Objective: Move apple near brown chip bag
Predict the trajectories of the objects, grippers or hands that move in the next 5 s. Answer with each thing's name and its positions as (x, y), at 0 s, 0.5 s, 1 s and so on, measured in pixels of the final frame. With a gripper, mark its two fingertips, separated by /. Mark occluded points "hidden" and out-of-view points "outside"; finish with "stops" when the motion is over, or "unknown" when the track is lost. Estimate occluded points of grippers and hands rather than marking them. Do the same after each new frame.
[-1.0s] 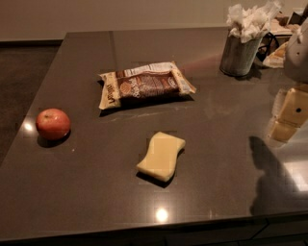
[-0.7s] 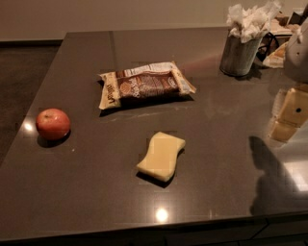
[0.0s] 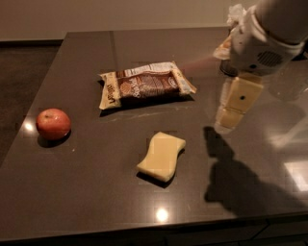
red apple: (53, 124) (53, 124) (53, 124) (53, 124) (53, 124) (53, 124) (53, 124) (59, 120) (65, 116) (97, 102) (123, 100)
robot gripper: (221, 132)/(220, 120) (173, 131)/(172, 119) (128, 132)/(128, 119) (101, 133)/(100, 120) (83, 136)/(82, 123) (70, 141)/(69, 126) (57, 145)/(56, 129) (62, 138)/(61, 124) (67, 130)/(65, 118) (98, 116)/(98, 105) (124, 114)/(123, 103)

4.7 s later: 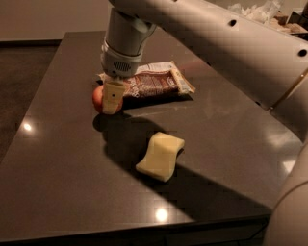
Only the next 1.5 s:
red apple: (108, 99) (130, 101) (143, 102) (149, 103)
robot gripper: (109, 113)/(108, 102) (131, 114)/(130, 103) (144, 116)/(143, 105) (149, 117)/(149, 106)

